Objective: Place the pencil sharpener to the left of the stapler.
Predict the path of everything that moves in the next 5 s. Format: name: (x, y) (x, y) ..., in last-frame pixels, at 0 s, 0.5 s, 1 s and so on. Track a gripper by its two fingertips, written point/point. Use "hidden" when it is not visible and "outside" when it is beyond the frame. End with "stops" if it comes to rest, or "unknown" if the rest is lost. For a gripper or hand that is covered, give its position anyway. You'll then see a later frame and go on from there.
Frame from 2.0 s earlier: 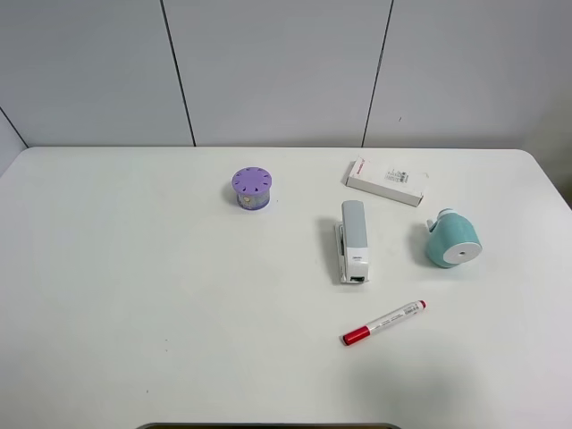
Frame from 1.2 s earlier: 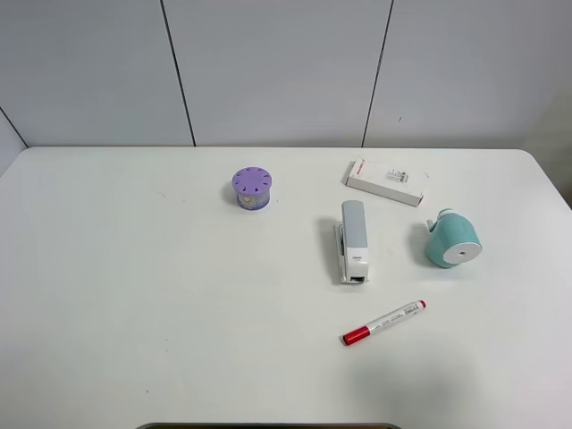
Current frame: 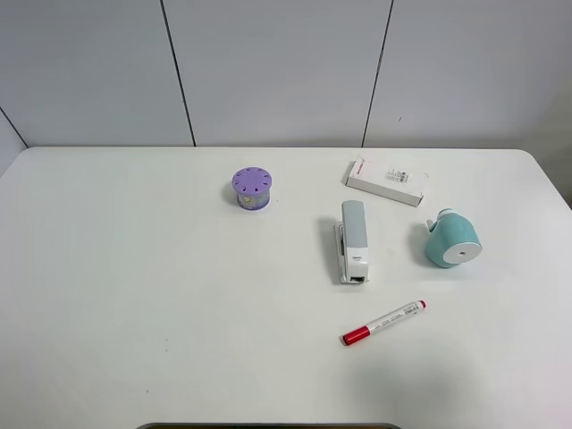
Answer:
black robot gripper: outside outside outside (528, 226)/(566, 228) (487, 212)/(552, 214) (454, 223)/(523, 223) (428, 244)/(488, 242) (422, 251)/(482, 249) (420, 257)/(477, 255) (425, 256)/(475, 252) (427, 256)/(475, 251)

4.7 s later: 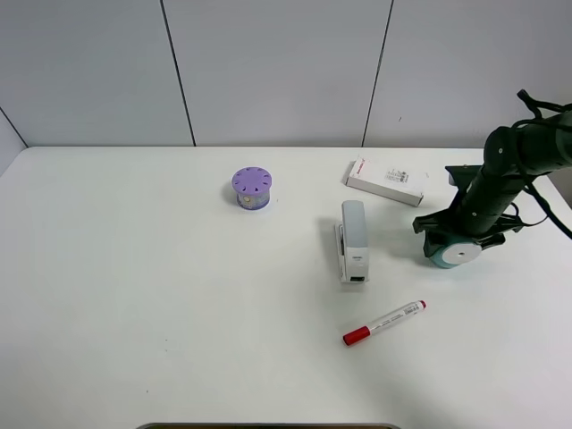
teal pencil sharpener: (453, 241) (453, 241) (453, 241) (453, 240) (460, 218) (458, 191) (425, 170) (375, 146) (322, 147) (287, 184) (278, 221)
black robot gripper: (427, 256)/(475, 251) (427, 256)/(475, 251) (427, 255)/(475, 251) (427, 255)/(475, 250) (433, 233)/(485, 228) (429, 203)/(487, 201) (395, 179)/(456, 180) (342, 154)/(404, 153) (291, 156)/(350, 154) (259, 196)/(312, 195) (253, 236)/(300, 235)

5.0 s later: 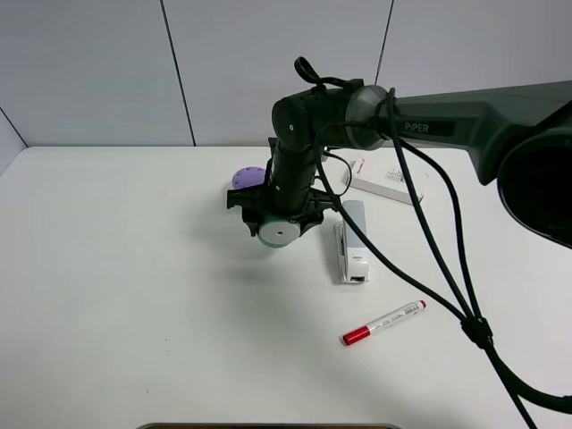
teal pencil sharpener: (278, 221) (279, 230) (280, 238) stops
black robot gripper: (253, 236)/(300, 235) (254, 246)/(300, 245) (256, 255)/(300, 253) (256, 255)/(300, 253) (256, 255)/(300, 253) (253, 256)/(301, 254) (244, 257)/(304, 254) (243, 254)/(304, 251) (260, 221)/(326, 218) (284, 177)/(356, 172) (308, 133)/(387, 127)

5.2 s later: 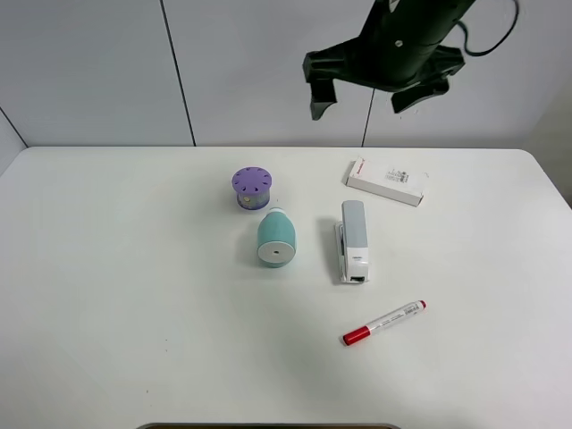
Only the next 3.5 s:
black robot gripper: (316, 119)/(397, 113) (418, 83)/(483, 73) (491, 86)/(527, 86) outside outside outside outside outside

